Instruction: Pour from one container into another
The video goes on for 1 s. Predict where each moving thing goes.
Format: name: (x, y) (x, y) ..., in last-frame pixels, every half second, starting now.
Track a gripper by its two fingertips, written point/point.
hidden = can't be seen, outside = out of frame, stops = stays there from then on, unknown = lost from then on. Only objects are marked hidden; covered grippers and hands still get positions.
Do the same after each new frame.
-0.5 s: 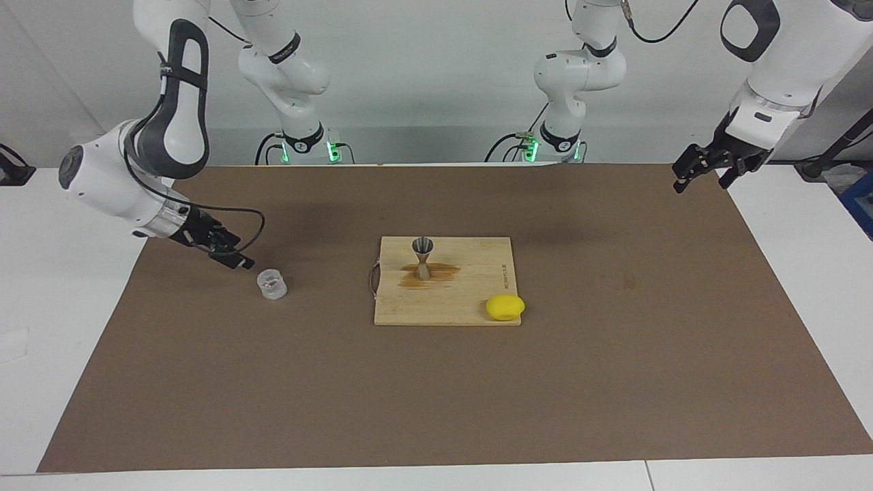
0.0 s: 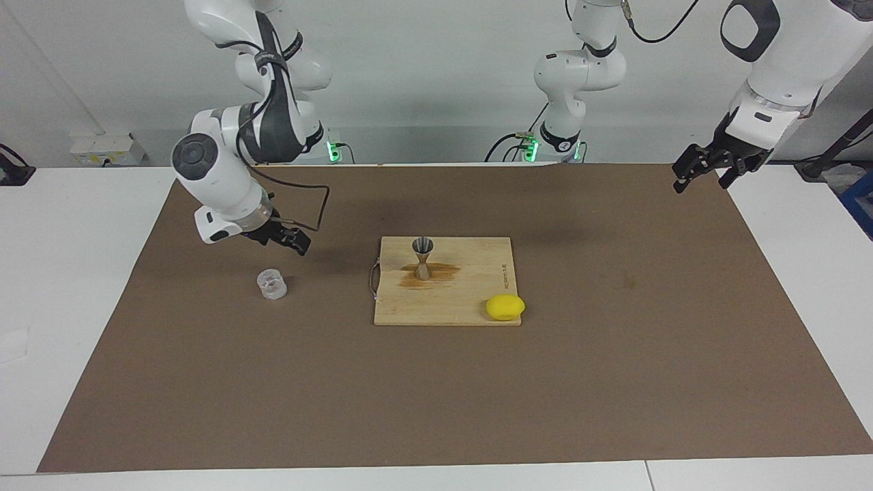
robot's right gripper: (267, 242)/(302, 252) (248, 217)/(290, 225) (222, 184)/(267, 193)

